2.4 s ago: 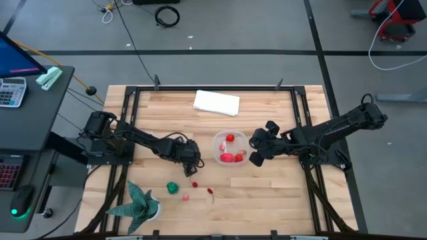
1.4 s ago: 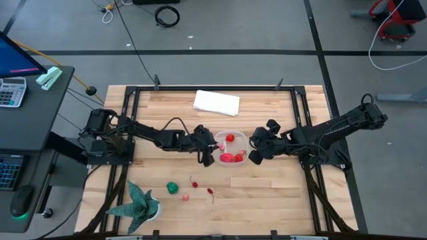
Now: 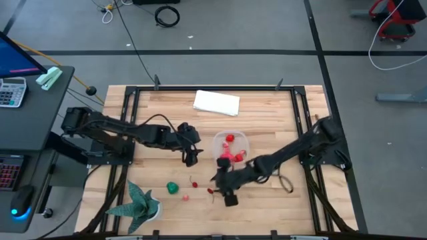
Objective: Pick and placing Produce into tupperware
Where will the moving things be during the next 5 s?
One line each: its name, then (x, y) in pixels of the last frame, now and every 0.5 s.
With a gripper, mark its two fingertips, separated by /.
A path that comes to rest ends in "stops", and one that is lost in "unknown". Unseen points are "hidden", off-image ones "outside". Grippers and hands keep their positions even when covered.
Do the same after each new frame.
dark red oval cherry: (210, 191) hidden hidden (210, 189) (210, 189) hidden hidden hidden (241, 145) stops
robot's left gripper: (201, 141)/(203, 151) (199, 150)/(201, 159) (198, 155)/(201, 164) (198, 156)/(200, 163) (197, 156)/(199, 163) (196, 156)/(199, 163) (196, 156)/(198, 163) (193, 169)/(195, 176) (190, 177)/(192, 185) (195, 178)/(195, 188) (195, 180)/(195, 187)
robot's right gripper: (212, 191)/(210, 181) (210, 195)/(210, 186) (211, 192)/(212, 187) (218, 185)/(218, 185) (213, 194)/(212, 185) (209, 191)/(209, 187) (223, 159)/(223, 158) (232, 149)/(235, 142) (231, 157)/(233, 149) (232, 162)/(234, 155) (232, 162)/(234, 155)

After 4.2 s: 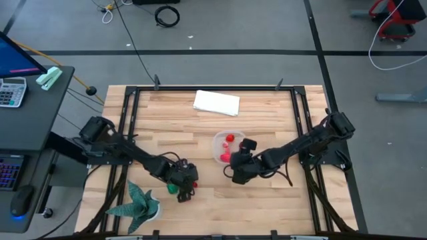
dark red round cherry: (195, 185) (195, 184) (198, 180) (214, 157) hidden (218, 151) stops
robot's left gripper: (193, 180)/(193, 189) (196, 178)/(196, 188) (195, 181)/(195, 184) (215, 157)/(215, 158) (221, 149)/(222, 152) (220, 150)/(222, 158) (201, 182)/(201, 188) (190, 198)/(188, 206) (188, 194)/(185, 204) (189, 194)/(188, 198) (223, 156)/(223, 159)
robot's right gripper: (232, 161)/(234, 153) (232, 162)/(234, 154) (232, 162)/(234, 155) (234, 160)/(236, 153) (239, 156)/(242, 149) stops

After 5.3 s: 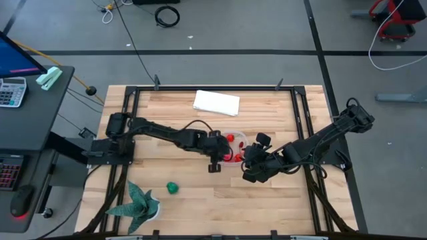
green pepper: (172, 188) (172, 188) hidden hidden hidden hidden hidden hidden hidden hidden (220, 143)
red strawberry: (230, 138) (230, 138) (230, 138) (230, 138) (230, 138) (230, 138) (230, 138) (230, 138) (234, 139) (240, 139) (240, 139)
robot's left gripper: (225, 154)/(225, 158) (211, 154)/(212, 165) (186, 191)/(185, 202) (173, 190)/(171, 204) (173, 179)/(169, 192) (170, 174)/(168, 187) (173, 173)/(171, 184) (199, 147)/(200, 157) (227, 129)/(230, 140) (221, 131)/(224, 141) (184, 119)/(187, 131)
robot's right gripper: (239, 157)/(242, 150) (240, 157)/(242, 149) (240, 158)/(243, 150) (240, 160)/(243, 153) (240, 160)/(243, 152) (240, 160)/(243, 152) (240, 160)/(243, 152) (240, 160)/(243, 152) (240, 160)/(243, 152) (241, 155)/(244, 147) (267, 155)/(269, 147)

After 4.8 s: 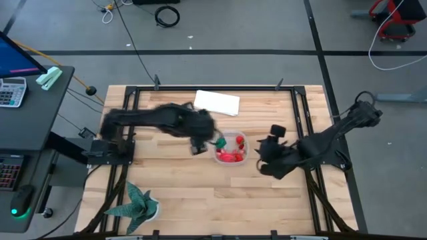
robot's left gripper: (197, 124)/(200, 135) (156, 115)/(159, 126) (166, 147)/(166, 157) (179, 147)/(175, 157) (181, 137)/(177, 147) (180, 141)/(177, 150) (179, 143)/(175, 152) (179, 145)/(176, 154) stops
robot's right gripper: (254, 148)/(256, 140) (280, 147)/(280, 139) (271, 171)/(269, 162) (283, 175)/(277, 167) (278, 164)/(274, 157) (273, 166)/(269, 159) stops

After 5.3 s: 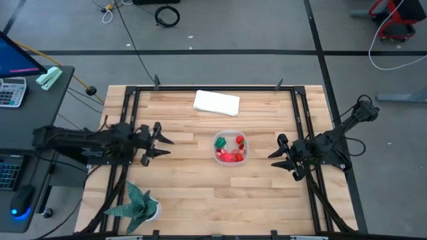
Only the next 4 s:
robot's left gripper: (174, 144)/(171, 152) (163, 138)/(160, 148) (150, 134)/(146, 144) (150, 134)/(146, 144) (149, 138)/(144, 148) stops

